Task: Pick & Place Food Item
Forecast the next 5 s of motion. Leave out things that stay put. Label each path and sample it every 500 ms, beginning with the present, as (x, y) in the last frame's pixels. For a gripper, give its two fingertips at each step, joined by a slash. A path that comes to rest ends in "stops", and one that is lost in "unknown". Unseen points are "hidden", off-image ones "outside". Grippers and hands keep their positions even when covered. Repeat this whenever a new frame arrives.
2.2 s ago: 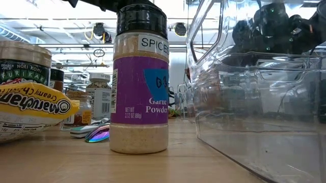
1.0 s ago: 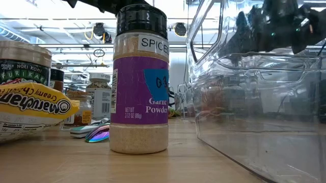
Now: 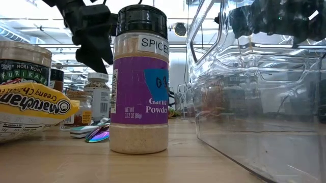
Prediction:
white-capped seasoning jar: (97, 99) (95, 99) (94, 99) (94, 99) (95, 98) (121, 50) (148, 19) (165, 20) (184, 10) (199, 4) (195, 6)
robot's left gripper: (105, 77)/(111, 66) (105, 76)/(110, 66) (94, 76)/(94, 70) (96, 84)/(95, 82) (103, 85)/(101, 84) (132, 42)/(135, 36) (156, 10)/(160, 1) (167, 14)/(171, 4) (157, 1)/outside outside (175, 5)/outside
robot's right gripper: (219, 14)/(216, 19) (219, 16)/(216, 21) (219, 17)/(215, 21) (219, 17)/(215, 21) (219, 17)/(215, 21) (216, 14)/(212, 21) (186, 18)/(182, 27) (169, 28)/(168, 34) (182, 18)/(180, 23) outside/(195, 7) outside/(184, 6)

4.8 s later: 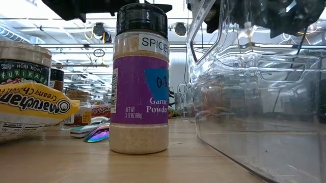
white-capped seasoning jar: (198, 5) (192, 7) (189, 8) (192, 3) (193, 2) (189, 12) (188, 24) (189, 29) stops
robot's left gripper: (172, 6)/outside (188, 7)/outside (199, 6)/outside outside outside (194, 5)/outside (196, 29)/(200, 20) stops
robot's right gripper: outside/(191, 3) outside/(179, 6) outside/(180, 5) outside outside (206, 12)/(198, 28) outside (194, 10)/(188, 22) (193, 4)/(188, 13) (195, 8)/(188, 22) (190, 9)/(185, 19)

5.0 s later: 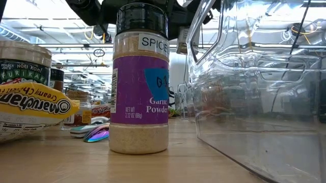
white-capped seasoning jar: (190, 27) (194, 27) (203, 47) (213, 67) (222, 87) (221, 96) (218, 98) stops
robot's left gripper: (196, 28)/(200, 19) (194, 27)/(200, 11) (181, 14)/outside (178, 19)/outside (178, 19)/outside (178, 20)/outside (178, 20)/outside (178, 20)/outside outside (104, 2)/outside (106, 28)/outside
robot's right gripper: (190, 9)/(185, 19) (195, 8)/(191, 16) (225, 5)/(219, 14) (248, 45)/(238, 53) (221, 67)/(214, 70) (209, 80)/(205, 80) (210, 85)/(206, 84) (211, 75)/(205, 77) outside outside outside

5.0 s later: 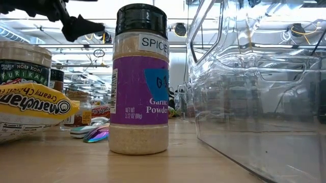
black-capped red spice jar: (52, 98) (52, 98) (52, 98) (52, 98) (53, 98) (86, 68) (128, 35) (154, 27) (180, 18) (196, 13) hidden
robot's left gripper: (106, 28)/outside (79, 53)/(80, 36) (54, 81)/(54, 74) (56, 88)/(55, 87) (55, 89)/(51, 87) (77, 69)/(76, 66) (148, 25)/(150, 18) (177, 16)/(180, 10) (179, 5)/outside outside outside
robot's right gripper: outside outside outside outside outside outside outside/(190, 16) (184, 22)/(176, 37) (181, 25)/(178, 30) outside/(207, 6) outside

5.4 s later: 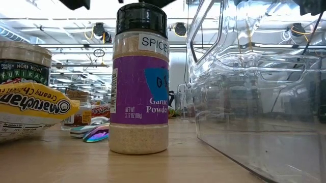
black-capped red spice jar: hidden hidden hidden hidden hidden hidden (208, 1) (205, 0) (207, 7) (209, 15) (210, 20)
robot's left gripper: outside outside outside outside outside outside outside outside (209, 0)/outside (214, 16)/(218, 8) (212, 28)/(216, 21)
robot's right gripper: outside outside outside outside outside outside outside outside/(209, 8) outside/(229, 0) outside/(223, 3) outside/(211, 14)

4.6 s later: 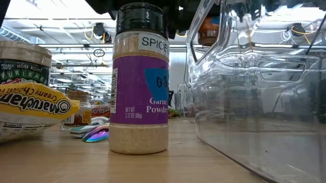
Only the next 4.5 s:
black-capped red spice jar: (210, 17) (210, 21) (210, 24) (210, 24) (225, 34) (240, 60) (244, 81) (248, 90) (252, 94) (254, 99)
robot's left gripper: (214, 18)/(218, 11) (212, 27)/(216, 21) (212, 28)/(216, 21) (210, 31)/(217, 17) (197, 8)/outside (186, 9)/outside (185, 12)/outside stops
robot's right gripper: outside/(221, 5) (214, 3)/(209, 17) (212, 2)/(208, 13) (212, 0)/(208, 11) (226, 6)/(220, 16) (232, 38)/(227, 44) (238, 59)/(232, 63) (242, 63)/(236, 66) (249, 66)/(242, 69) (252, 74)/(244, 76)

